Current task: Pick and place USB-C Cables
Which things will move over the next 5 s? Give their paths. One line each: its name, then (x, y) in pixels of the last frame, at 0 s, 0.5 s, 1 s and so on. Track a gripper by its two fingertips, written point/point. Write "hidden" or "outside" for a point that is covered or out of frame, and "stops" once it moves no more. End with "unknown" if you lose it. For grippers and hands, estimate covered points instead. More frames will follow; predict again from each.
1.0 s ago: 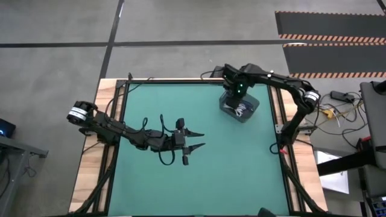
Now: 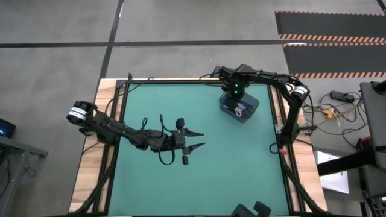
robot's left gripper: (204, 135)/(205, 142) (204, 135)/(205, 142) (204, 135)/(205, 142) (204, 135)/(205, 143) (199, 134)/(200, 141) (176, 129)/(177, 135) (163, 123)/(164, 129) (157, 119)/(158, 124) (156, 118)/(157, 123) (151, 116)/(153, 121) (150, 117)/(151, 122)
robot's right gripper: (234, 100)/(234, 100) (233, 102)/(233, 102) (231, 103)/(232, 102) (231, 103)/(232, 101) (234, 102)/(236, 100) (228, 107)/(228, 106) (229, 115)/(229, 114) (232, 115)/(232, 115) (236, 117)/(236, 117) (241, 118)/(241, 118) (246, 119)/(246, 119)

